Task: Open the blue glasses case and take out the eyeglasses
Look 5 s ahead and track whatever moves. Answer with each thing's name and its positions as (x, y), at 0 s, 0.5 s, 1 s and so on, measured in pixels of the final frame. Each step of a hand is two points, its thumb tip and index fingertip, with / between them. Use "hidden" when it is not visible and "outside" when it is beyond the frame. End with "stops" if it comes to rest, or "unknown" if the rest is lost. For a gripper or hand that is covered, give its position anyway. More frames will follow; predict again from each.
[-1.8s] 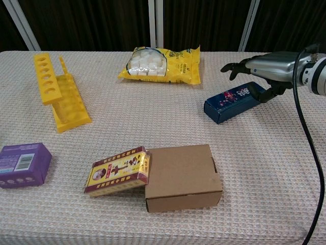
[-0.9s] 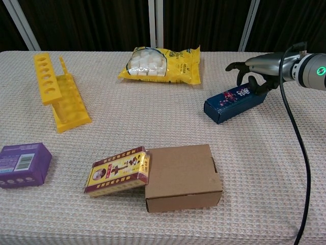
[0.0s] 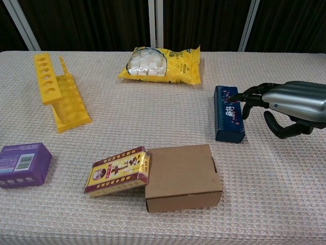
blue glasses case: (229, 114) (229, 114) (232, 113) (243, 113) (248, 113) (247, 113) (247, 113) (249, 114) (248, 107) (248, 108) (246, 114)
five-fingered robot hand: (266, 112)/(244, 118) (231, 94)/(214, 102) (234, 85)/(227, 98) (260, 105)/(242, 86) (266, 116)/(248, 92) (262, 116)/(248, 100) (262, 113)/(248, 101) (261, 106)/(245, 104) (257, 85)/(243, 87) (279, 94)/(258, 99) (286, 110)/(262, 116)

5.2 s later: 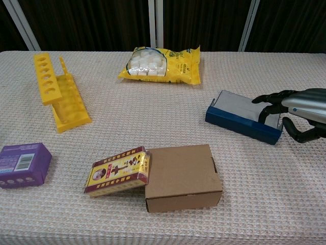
blue glasses case: (244, 117) (242, 128) (243, 128) (268, 132) (271, 132) (256, 130) (240, 125) (236, 124) (236, 124) (235, 123) (233, 117)
wire-frame eyeglasses: hidden hidden hidden (254, 123) (254, 123) (240, 120) (227, 113) (225, 111) (225, 111) (223, 110) (223, 104)
five-fingered robot hand: (285, 118)/(261, 124) (244, 100)/(219, 110) (223, 103)/(206, 104) (270, 92)/(253, 100) (262, 116)/(240, 102) (237, 117)/(216, 99) (226, 106)/(209, 92) (229, 104)/(217, 96) (227, 102)/(220, 99) (224, 101)/(218, 98) (224, 94)/(218, 92)

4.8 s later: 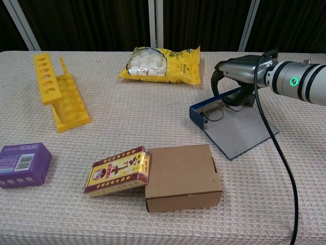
blue glasses case: (233, 121) (232, 110) (232, 100) (234, 92) (232, 96) stops
wire-frame eyeglasses: (222, 108) (225, 98) (231, 95) (247, 112) (248, 112) (248, 112) (248, 112) (247, 109) (212, 115) (188, 120) (183, 121)
five-fingered robot hand: (223, 99)/(216, 97) (226, 88)/(220, 85) (229, 78)/(224, 73) (232, 70)/(228, 66) (243, 80)/(230, 60) (251, 105)/(242, 95) (251, 109)/(246, 105) (249, 106)/(247, 105) (215, 111)/(213, 110) (196, 110)/(187, 96) (199, 102)/(179, 70)

